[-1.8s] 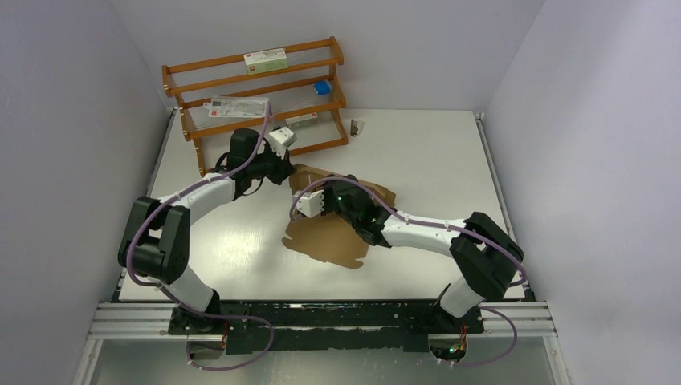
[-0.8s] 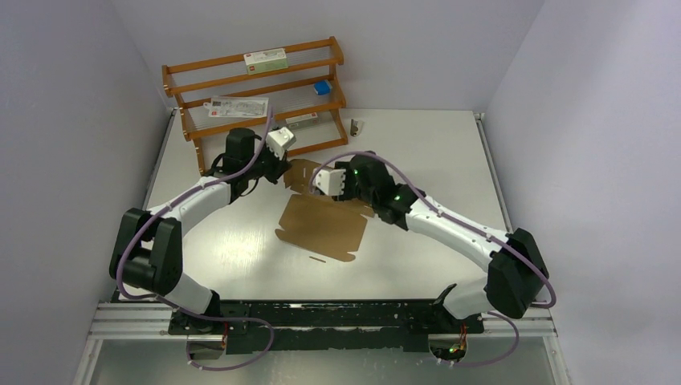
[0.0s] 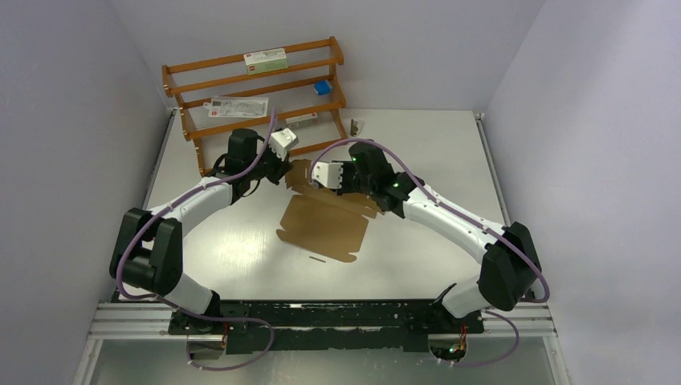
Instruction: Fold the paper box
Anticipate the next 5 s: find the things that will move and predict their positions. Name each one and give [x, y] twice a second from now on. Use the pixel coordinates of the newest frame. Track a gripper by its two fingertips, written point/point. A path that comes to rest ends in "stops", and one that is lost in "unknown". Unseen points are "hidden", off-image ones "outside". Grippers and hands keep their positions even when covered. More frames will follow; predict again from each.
brown cardboard box: [329, 210] [330, 211] [332, 212] [334, 212] [339, 213] stops
robot's left gripper: [293, 167]/[293, 167] [294, 167]/[294, 167] [295, 167]/[295, 167] [295, 168]/[296, 169] [289, 167]/[295, 171] [268, 167]/[277, 171] [287, 176]/[295, 182] [291, 182]/[299, 188] [292, 191]/[302, 198] [296, 189]/[305, 196] [298, 185]/[309, 193]
robot's right gripper: [346, 174]/[347, 166] [345, 175]/[345, 167] [345, 175]/[345, 172] [346, 175]/[346, 175] [347, 176]/[347, 176] [346, 173]/[346, 173] [343, 173]/[343, 173] [344, 175]/[344, 175] [344, 178]/[344, 178] [344, 182]/[344, 182] [343, 184]/[343, 184]

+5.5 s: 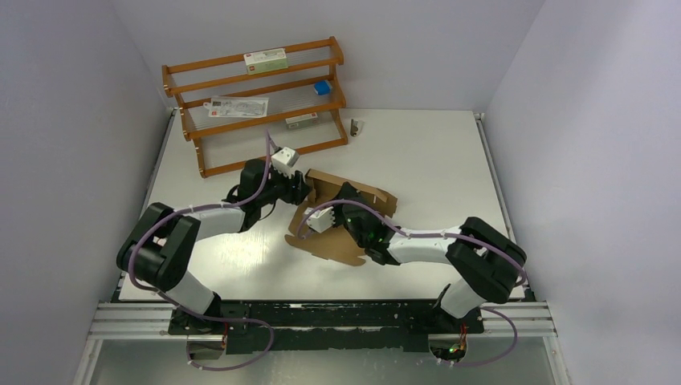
robot's left gripper: [300, 181]/[312, 188] [301, 177]/[313, 184] [300, 180]/[313, 185] [295, 174]/[309, 184] [272, 176]/[283, 187] [280, 177]/[288, 188] [297, 179]/[304, 190] [301, 177]/[308, 187] [306, 179]/[309, 182] [307, 179]/[310, 182] [307, 175]/[313, 179]

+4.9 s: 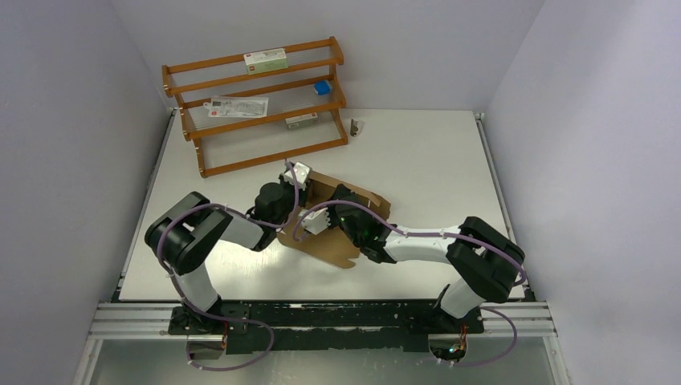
brown cardboard box: [334, 218] [333, 218] [332, 218] [329, 219] [323, 222] [320, 224] [320, 224] [319, 224] stops
robot's left gripper: [307, 176]/[313, 179] [306, 175]/[311, 177] [300, 176]/[305, 177] [296, 179]/[302, 179] [282, 184]/[293, 184] [270, 191]/[286, 191] [273, 199]/[291, 201] [276, 190]/[292, 191] [282, 186]/[293, 188] [285, 188]/[288, 188] [279, 183]/[285, 183]
robot's right gripper: [337, 186]/[337, 186] [337, 187]/[337, 187] [333, 188]/[333, 188] [332, 188]/[332, 188] [324, 190]/[324, 190] [323, 189]/[323, 189] stops

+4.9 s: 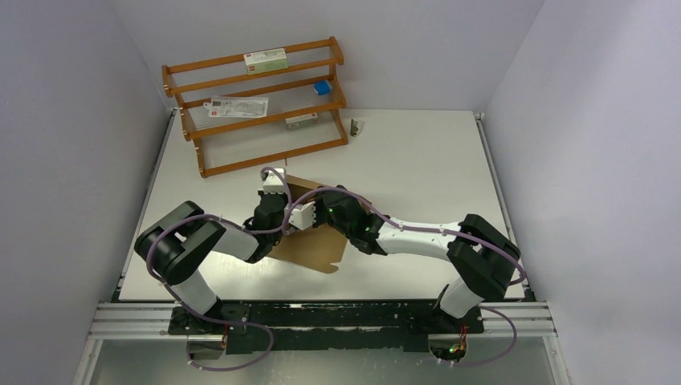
robot's left gripper: [281, 185]/[284, 185] [270, 189]/[284, 188] [263, 191]/[280, 188] [248, 185]/[268, 177] [260, 184]/[280, 177] [266, 181]/[286, 177] [273, 183]/[290, 181] [277, 184]/[292, 182] [277, 184]/[292, 182] [277, 187]/[291, 185] [273, 190]/[287, 188]
robot's right gripper: [318, 189]/[318, 189] [318, 189]/[318, 189] [319, 190]/[319, 190] [319, 193]/[319, 189] [318, 193]/[321, 180] [346, 180]/[363, 170] [342, 195]/[359, 198] [346, 194]/[361, 198] [348, 193]/[362, 197] [345, 191]/[354, 194] [339, 185]/[343, 187]

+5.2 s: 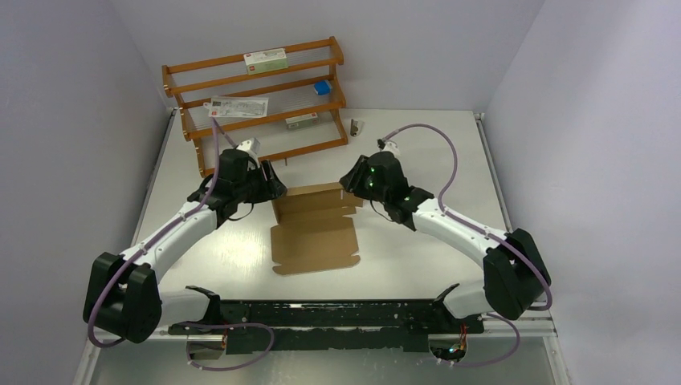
brown cardboard box: [316, 227] [316, 225] [316, 223] [314, 222] [306, 219] [297, 195] [298, 207] [298, 214] stops
robot's left gripper: [270, 191]/[285, 188] [270, 191]/[284, 187] [270, 188]/[286, 184] [266, 183]/[283, 180] [261, 178]/[279, 176] [279, 165]/[304, 169] [318, 200]/[338, 217] [312, 214]/[333, 231] [322, 215]/[343, 231] [325, 210]/[345, 222] [327, 210]/[338, 216]
robot's right gripper: [342, 179]/[351, 182] [361, 198]/[374, 202] [356, 208]/[369, 212] [357, 196]/[370, 197] [350, 195]/[352, 194] [349, 199]/[349, 199] [348, 212]/[348, 212] [350, 212]/[350, 212] [349, 218]/[349, 218] stops

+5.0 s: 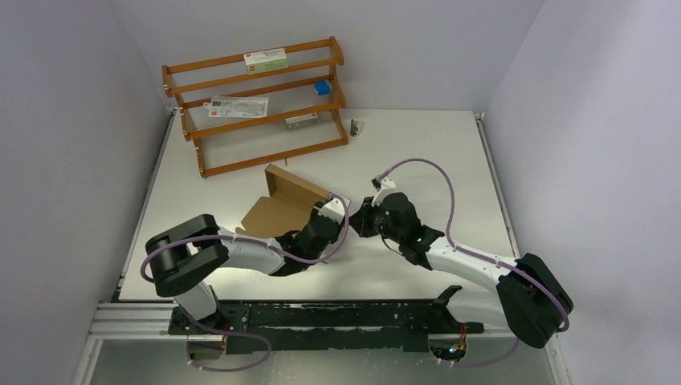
robot's left gripper: [326, 210]/[338, 216] [318, 212]/[332, 219] [316, 214]/[333, 223] [315, 213]/[334, 228] [317, 218]/[334, 235] [320, 214]/[332, 223] [316, 211]/[325, 216] [307, 206]/[327, 215] [285, 211]/[306, 216] [292, 218]/[311, 221] [297, 219]/[319, 225]

